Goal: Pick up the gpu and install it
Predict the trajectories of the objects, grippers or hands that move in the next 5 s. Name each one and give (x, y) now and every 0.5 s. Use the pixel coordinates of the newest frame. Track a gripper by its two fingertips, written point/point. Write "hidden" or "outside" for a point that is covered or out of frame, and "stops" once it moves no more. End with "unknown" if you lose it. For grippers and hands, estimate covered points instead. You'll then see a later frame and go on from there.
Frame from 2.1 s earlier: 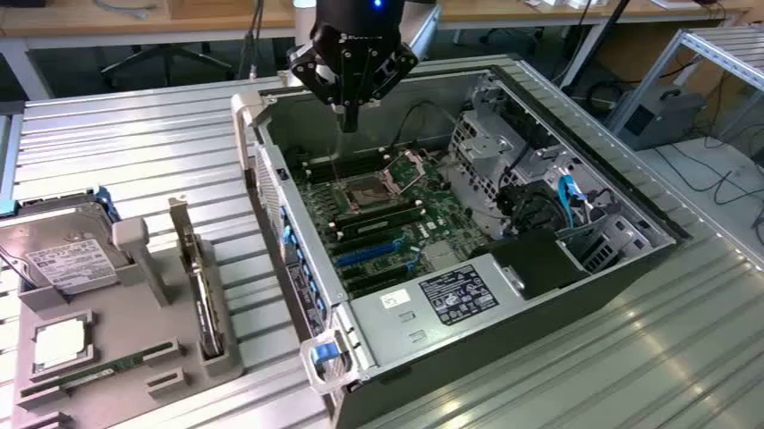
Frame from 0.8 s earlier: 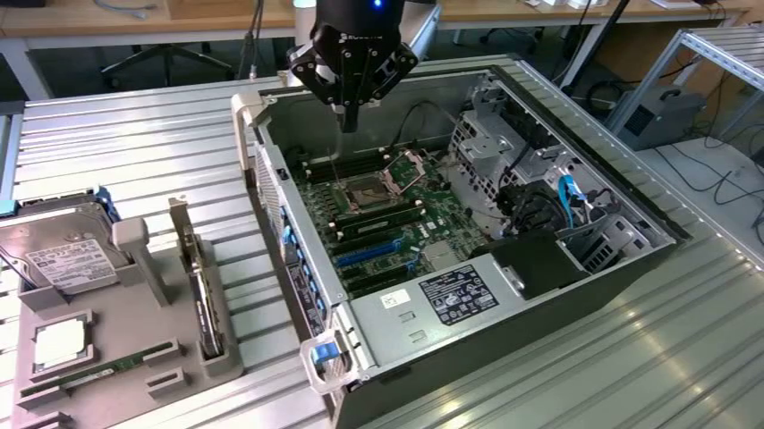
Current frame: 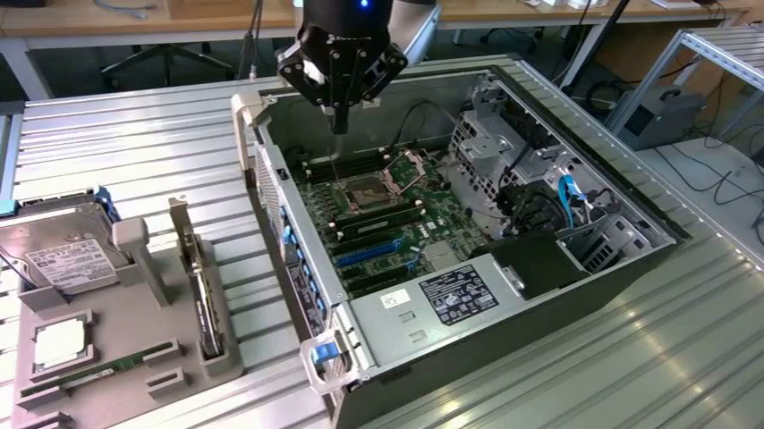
gripper: (339, 126)/(339, 126) (331, 127)/(330, 127) (324, 128)/(324, 128) (318, 129)/(317, 129) (311, 130)/(311, 130) (308, 131)/(307, 131) (304, 132)/(303, 132) (298, 133)/(298, 133) (288, 134)/(287, 135) (279, 136)/(278, 136) (266, 138)/(265, 138)

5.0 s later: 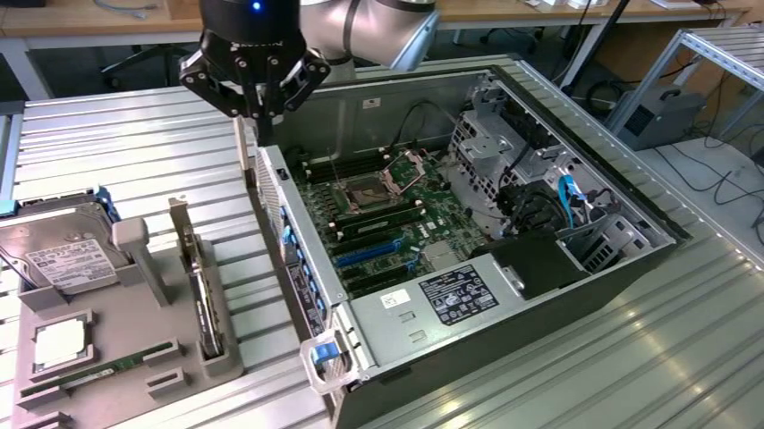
gripper: (266, 138)/(265, 138) (255, 140)/(254, 140) (245, 142)/(245, 142) (237, 143)/(236, 143) (230, 144)/(229, 144) (220, 146)/(219, 146) (211, 148)/(211, 148) (199, 150)/(199, 150) (187, 152)/(187, 152) (179, 153)/(179, 153) (169, 155)/(168, 155)

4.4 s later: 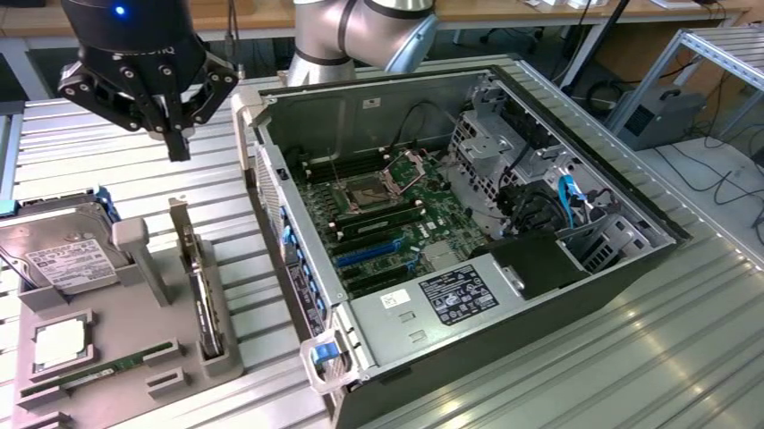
gripper: (181, 153)/(181, 153) (171, 155)/(170, 155) (169, 155)/(168, 155) (168, 155)/(167, 156) (168, 160)/(167, 160) (167, 165)/(167, 165) (167, 171)/(166, 171) (166, 176)/(165, 176) (165, 180)/(164, 180) (162, 182)/(162, 182) (158, 188)/(157, 188)

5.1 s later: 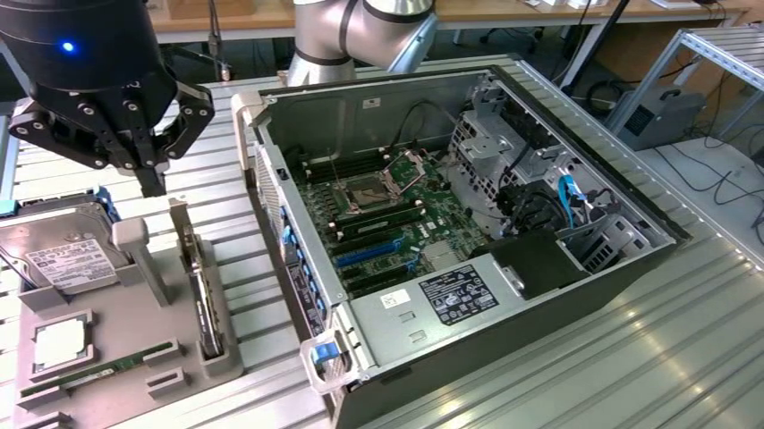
gripper: (157, 189)/(156, 189) (156, 195)/(155, 195) (157, 201)/(156, 201) (157, 204)/(157, 204) (158, 209)/(157, 209) (159, 216)/(158, 216) (160, 223)/(160, 223) stops

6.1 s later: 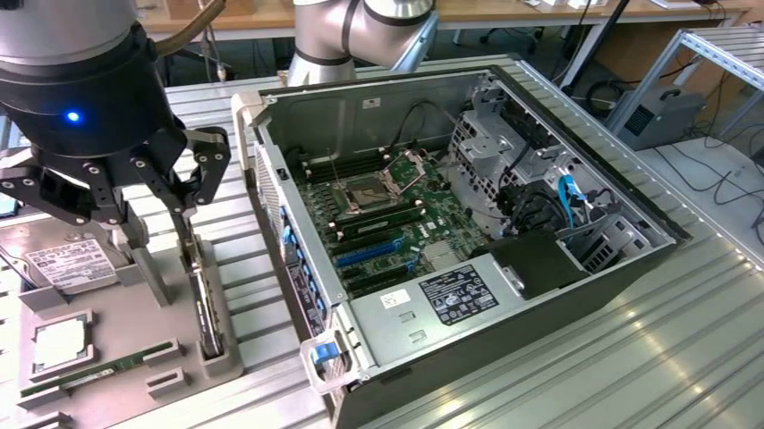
gripper: (185, 233)/(144, 241) (186, 233)/(145, 242) (188, 238)/(147, 246) (188, 239)/(147, 247) (190, 245)/(151, 253) (195, 256)/(157, 264) (197, 261)/(160, 269) (199, 267)/(163, 275) (201, 273)/(166, 281) (203, 274)/(168, 282) (210, 272)/(176, 280)

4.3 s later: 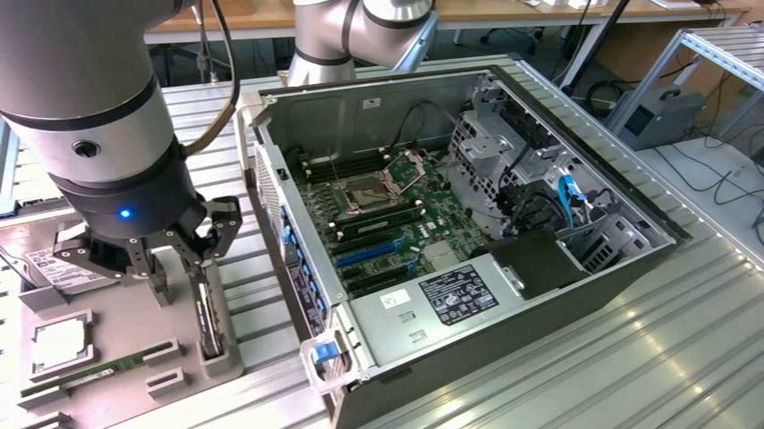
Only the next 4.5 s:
gripper: (202, 274)/(167, 282) (208, 272)/(173, 280) (212, 276)/(179, 284) (214, 281)/(182, 289) (216, 285)/(184, 293) (217, 289)/(186, 297) stops

